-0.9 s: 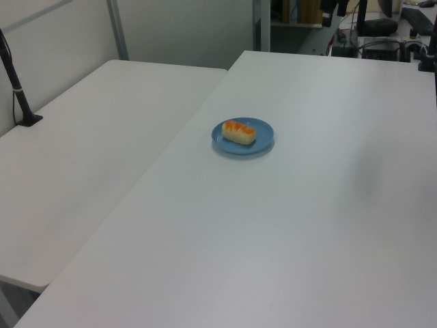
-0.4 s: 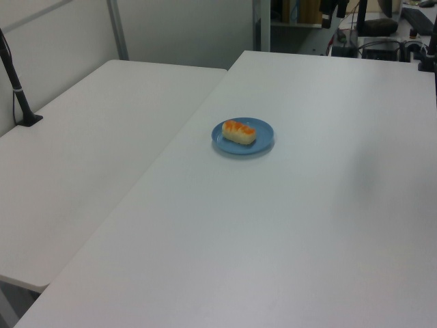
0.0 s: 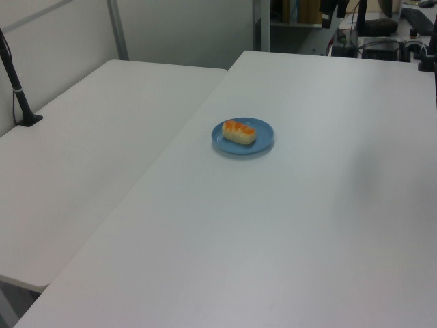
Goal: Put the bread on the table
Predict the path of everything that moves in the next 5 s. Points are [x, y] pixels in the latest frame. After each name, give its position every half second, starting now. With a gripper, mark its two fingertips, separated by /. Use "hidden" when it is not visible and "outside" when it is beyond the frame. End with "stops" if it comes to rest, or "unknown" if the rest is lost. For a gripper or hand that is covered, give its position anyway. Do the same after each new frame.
yellow bread with orange top: [239, 133] [239, 133] [239, 133] [239, 133] [239, 133] [239, 133] [239, 132] [244, 123] [263, 89] [307, 68] [323, 86]
gripper: [340, 18]/[326, 28] [340, 18]/[327, 29] [341, 24]/[333, 35] [306, 60]/[295, 73] [275, 86]/[259, 98] [258, 112]/[240, 123] [251, 126]/[235, 137] [244, 129]/[238, 134] [269, 89]/[264, 94] [315, 64]/[314, 69] [338, 81]/[337, 85]

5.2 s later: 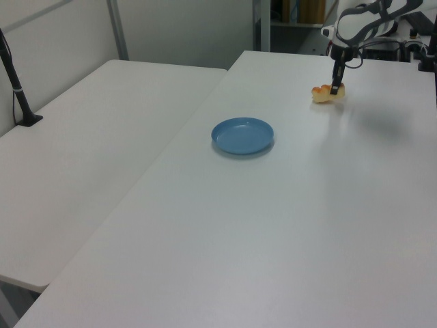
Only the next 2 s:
gripper: [334, 90]/[334, 94] [333, 89]/[333, 97] [344, 68]/[340, 78] [351, 26]/[333, 29] [355, 12]/[334, 15]

